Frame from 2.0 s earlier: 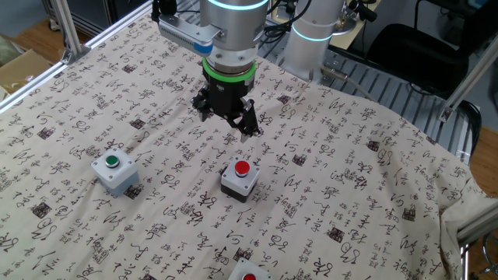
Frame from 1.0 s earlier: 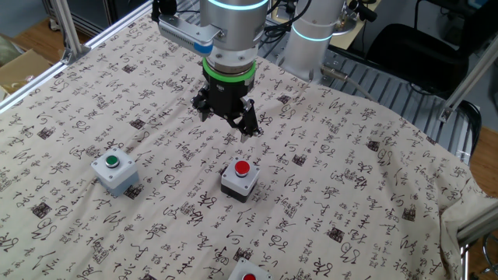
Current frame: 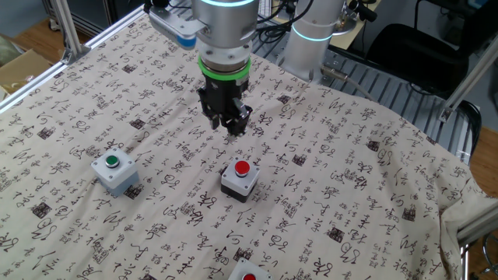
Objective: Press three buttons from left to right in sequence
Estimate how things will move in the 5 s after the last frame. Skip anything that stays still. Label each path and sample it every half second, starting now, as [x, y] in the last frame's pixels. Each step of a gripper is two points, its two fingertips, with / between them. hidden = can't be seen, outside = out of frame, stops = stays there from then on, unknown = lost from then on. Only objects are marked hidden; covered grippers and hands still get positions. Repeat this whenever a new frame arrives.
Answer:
gripper: [232, 140]/[218, 128] [226, 136]/[223, 133] [224, 135]/[224, 135] [210, 142]/[210, 142] [189, 146]/[189, 146] [166, 149]/[166, 149] [151, 150]/[151, 150] [137, 154]/[137, 154] [127, 156]/[127, 156] stops

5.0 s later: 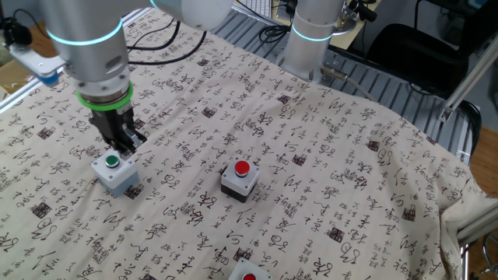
gripper: [126, 158]/[126, 158] [126, 160]/[126, 160] [127, 158]/[127, 158] [127, 158]/[127, 158] [126, 159]/[126, 159] [127, 159]/[127, 159] [126, 159]/[126, 159] [126, 159]/[126, 159] [117, 157]/[117, 157] [112, 156]/[112, 156] [111, 158]/[111, 158]

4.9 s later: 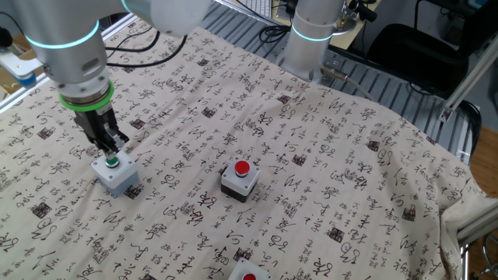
gripper: [112, 157]/[112, 157] [111, 159]/[111, 159] [111, 161]/[111, 161] [111, 162]/[111, 162] [111, 163]/[111, 163] [110, 163]/[110, 163] [109, 161]/[109, 161] [112, 158]/[112, 158] [116, 153]/[116, 153] [132, 149]/[132, 149] [153, 145]/[153, 145]

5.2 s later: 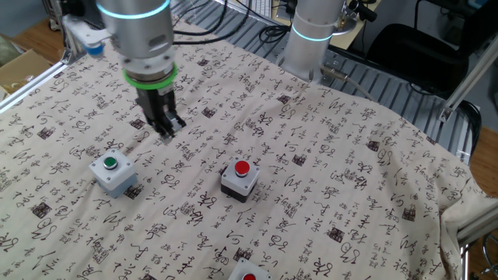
gripper: [165, 142]/[165, 142] [180, 145]/[180, 145] [189, 149]/[189, 149] [188, 152]/[188, 152] [189, 152]/[189, 152] [188, 152]/[188, 152] [188, 152]/[188, 152] [188, 152]/[188, 152] [188, 152]/[188, 152] [190, 153]/[190, 153] [198, 155]/[198, 155]

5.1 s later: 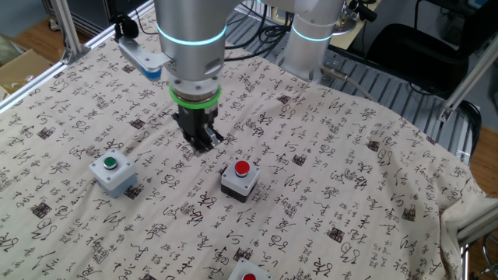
gripper: [200, 155]/[200, 155] [215, 155]/[215, 155] [227, 155]/[227, 155] [233, 157]/[233, 157] [233, 158]/[233, 158] [232, 159]/[232, 159] [232, 158]/[232, 158] [232, 159]/[232, 159] [232, 159]/[232, 159] [233, 160]/[233, 160] [240, 161]/[240, 161]

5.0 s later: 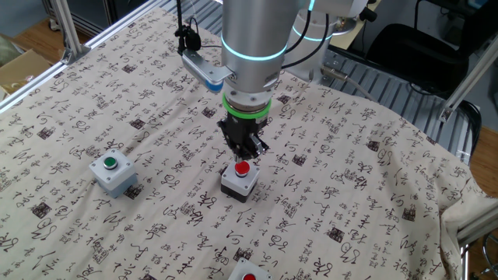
gripper: [240, 161]/[240, 161] [242, 163]/[242, 163] [246, 163]/[246, 163] [245, 166]/[245, 166] [245, 167]/[245, 167] [244, 164]/[244, 164] [245, 164]/[245, 164] [245, 158]/[245, 158] stops

